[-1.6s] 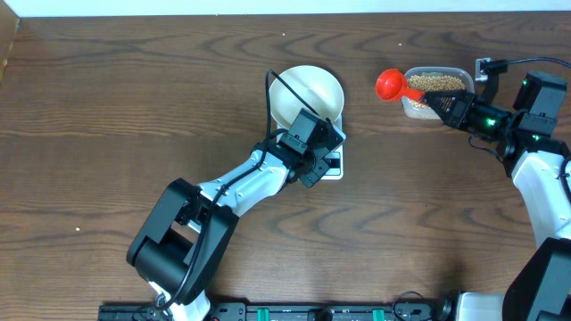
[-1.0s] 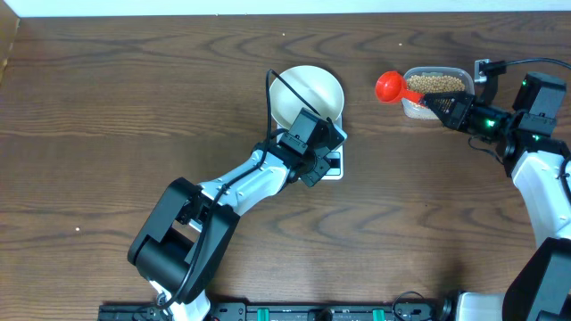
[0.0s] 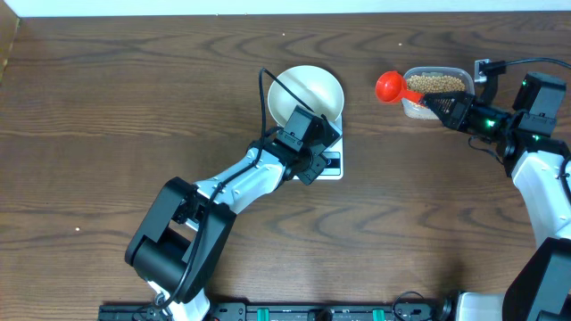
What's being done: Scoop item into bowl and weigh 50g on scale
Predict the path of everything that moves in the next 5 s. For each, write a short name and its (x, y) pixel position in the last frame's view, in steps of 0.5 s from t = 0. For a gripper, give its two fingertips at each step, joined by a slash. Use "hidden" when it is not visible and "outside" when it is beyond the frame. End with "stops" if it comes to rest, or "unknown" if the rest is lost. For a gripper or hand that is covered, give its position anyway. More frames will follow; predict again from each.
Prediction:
red measuring scoop: (395, 89) (395, 89) (395, 89) (395, 92) (394, 94) (394, 94) (395, 94) (412, 77) (433, 57) (441, 55) (443, 60)
robot's left gripper: (315, 157)/(316, 158) (316, 157)/(317, 158) (316, 153)/(317, 154) (319, 158)/(320, 159) (316, 153)/(317, 154) (314, 146)/(315, 147) (304, 131)/(305, 132) (250, 57)/(252, 58) (241, 87)/(243, 88) (291, 166)/(292, 166) (278, 167)/(279, 167)
robot's right gripper: (426, 97)/(426, 97) (426, 97)/(426, 97) (426, 97)/(426, 97) (424, 101)/(424, 101) (424, 102)/(424, 102) (424, 102)/(424, 102) (424, 102)/(424, 102) (432, 83)/(432, 83) (470, 73)/(470, 73) (463, 73)/(463, 73) (472, 77)/(472, 77)

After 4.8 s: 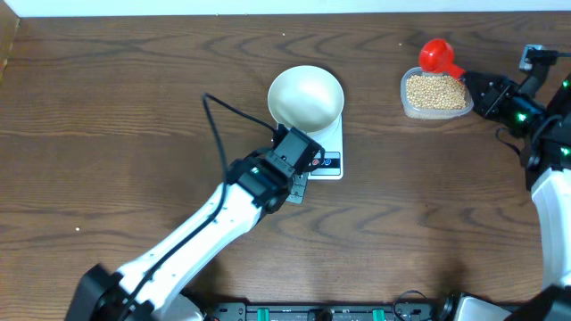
red measuring scoop: (440, 59) (449, 62) (463, 75) (473, 78) (473, 83) (473, 88) (473, 88) (472, 90) (471, 91) (471, 91) (465, 89)
robot's left gripper: (285, 175)/(286, 175) (257, 174)/(258, 174) (277, 175)/(278, 176) (270, 173)/(281, 177) (262, 164)/(289, 176) (258, 163)/(293, 178) (258, 163)/(293, 178) (257, 159)/(293, 175) (256, 163)/(291, 179) stops
robot's right gripper: (467, 75)/(467, 75) (473, 79)/(473, 79) (486, 86)/(486, 86) (492, 88)/(492, 88) (493, 91)/(493, 91) (490, 96)/(490, 96) (490, 96)/(490, 96) (490, 97)/(490, 97) (489, 98)/(489, 98) (489, 98)/(489, 98) (478, 92)/(478, 92)

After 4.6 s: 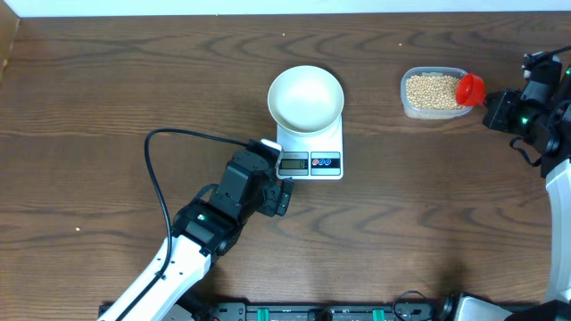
red measuring scoop: (471, 91) (463, 88) (456, 87) (451, 90) (448, 92) (451, 95) (447, 94) (442, 93) (446, 95) (449, 96) (443, 94)
robot's right gripper: (489, 98)/(489, 98) (473, 83)/(473, 83) (467, 88)/(467, 88) (457, 93)/(457, 93) (450, 96)/(450, 96) (468, 99)/(468, 99) (460, 104)/(460, 104) (454, 101)/(454, 101) (463, 107)/(463, 107) (468, 107)/(468, 107) (459, 108)/(459, 108)

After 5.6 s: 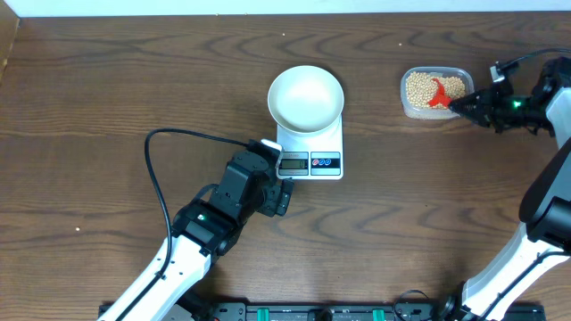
red measuring scoop: (438, 94) (443, 91) (448, 87) (449, 74) (420, 62) (365, 63) (326, 86) (322, 97) (310, 98) (314, 90) (320, 83)
robot's right gripper: (451, 106)/(451, 106) (467, 109)/(467, 109) (474, 104)/(474, 104) (477, 94)/(477, 94) (447, 81)/(447, 81) (394, 78)/(394, 78) (352, 93)/(352, 93) (350, 98)/(350, 98) (330, 105)/(330, 105) (331, 99)/(331, 99) (338, 93)/(338, 93)

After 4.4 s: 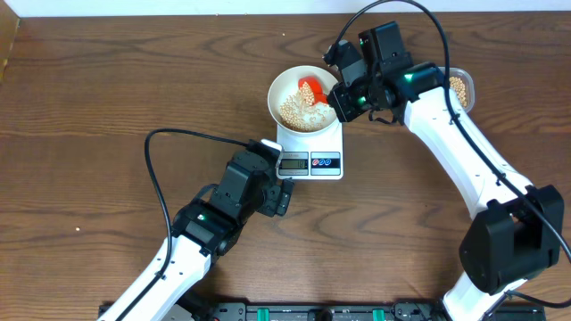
red measuring scoop: (312, 92) (319, 84) (325, 77) (315, 82) (321, 83) (313, 89) (306, 92) (304, 82) (302, 71) (400, 36) (469, 70)
robot's right gripper: (331, 99)/(331, 99) (334, 95)/(334, 95) (352, 85)/(352, 85) (345, 90)/(345, 90) (347, 91)/(347, 91) (340, 96)/(340, 96) (327, 101)/(327, 101) (325, 94)/(325, 94) (327, 86)/(327, 86) (418, 59)/(418, 59) (484, 85)/(484, 85)

